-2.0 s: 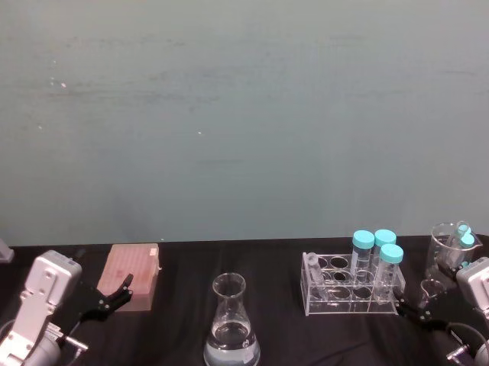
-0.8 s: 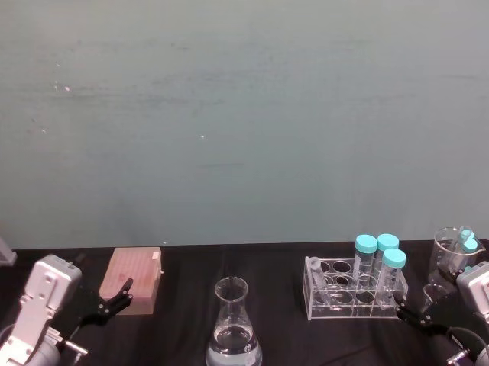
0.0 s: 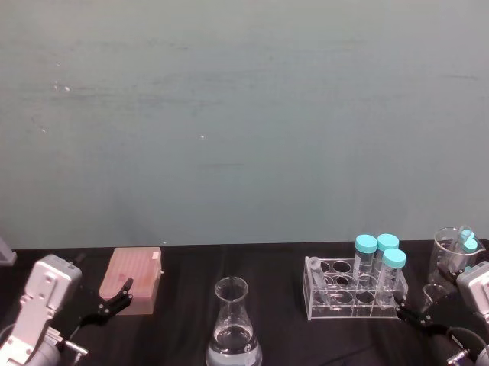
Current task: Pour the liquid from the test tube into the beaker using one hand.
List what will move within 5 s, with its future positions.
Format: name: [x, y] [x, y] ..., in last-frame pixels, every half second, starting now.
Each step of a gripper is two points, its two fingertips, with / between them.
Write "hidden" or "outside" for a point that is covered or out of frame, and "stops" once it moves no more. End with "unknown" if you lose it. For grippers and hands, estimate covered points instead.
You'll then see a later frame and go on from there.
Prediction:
right gripper: [396, 293]/[439, 268] [396, 293]/[439, 268] [396, 293]/[439, 268] [396, 292]/[440, 267] [399, 289]/[442, 264] [391, 288]/[433, 261] [350, 282]/[388, 249] [313, 276]/[347, 240] [298, 275]/[331, 239] [297, 277]/[330, 243] [297, 276]/[327, 246]

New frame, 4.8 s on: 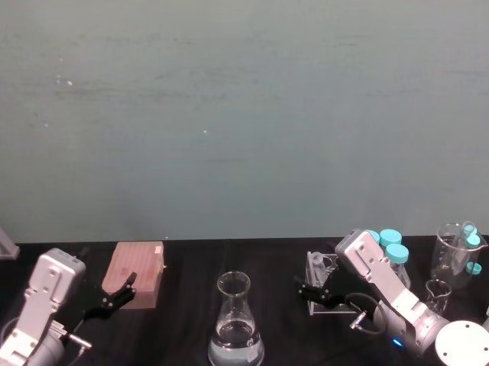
clear uncapped test tube: [319, 280] [319, 280] [319, 280] [319, 280] [319, 280] [320, 278] [322, 271] [322, 263] [320, 251] [305, 247] [286, 253]
right gripper: [296, 278]/[329, 246] [299, 274]/[325, 248] [308, 265]/[320, 256] [305, 265]/[317, 255] [305, 265]/[317, 255] [306, 263]/[318, 254] [309, 257]/[321, 248] [308, 247]/[320, 236] [305, 235]/[318, 224] [288, 231]/[300, 220] [264, 244]/[275, 230]

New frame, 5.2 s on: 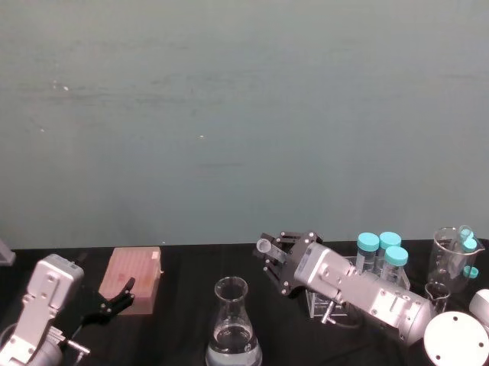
clear uncapped test tube: [280, 256] [275, 254] [270, 251] [265, 248] [266, 243] [266, 240] [264, 237] [263, 235] [262, 233] [259, 233] [257, 232]
right gripper: [255, 252]/[265, 236] [252, 258]/[257, 241] [250, 257]/[251, 242] [247, 259]/[245, 245] [247, 256]/[245, 243] [248, 255]/[245, 242] [246, 253]/[242, 240] [245, 251]/[240, 240] [243, 251]/[239, 239] [241, 251]/[237, 239] [239, 250]/[235, 239]

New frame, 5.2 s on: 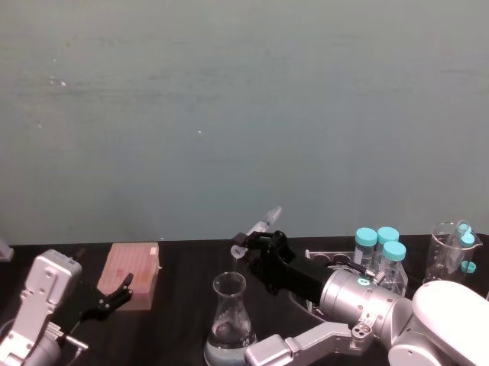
clear uncapped test tube: [257, 231] [256, 231] [255, 231] [255, 232] [254, 233] [286, 225] [320, 230] [331, 242] [336, 247] [333, 254] [330, 261]
right gripper: [238, 250]/[234, 239] [238, 251]/[233, 240] [238, 252]/[232, 241] [238, 252]/[232, 242] [235, 250]/[231, 238] [267, 217]/[276, 202] [308, 210]/[322, 200] [324, 220]/[338, 213] [328, 226]/[342, 220] [324, 234]/[338, 228] [321, 242]/[335, 237]

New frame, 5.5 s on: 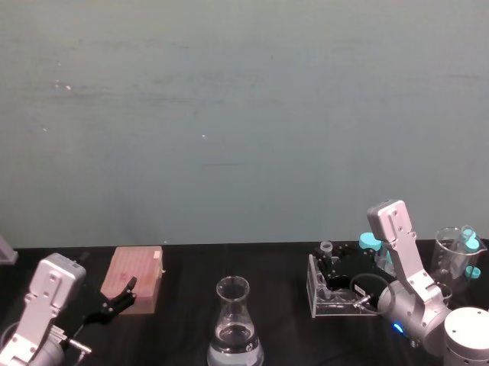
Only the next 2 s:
clear uncapped test tube: [326, 268] [327, 273] [331, 276] stops
right gripper: [317, 250]/[332, 246] [313, 251]/[333, 241] [306, 255]/[339, 236] stops

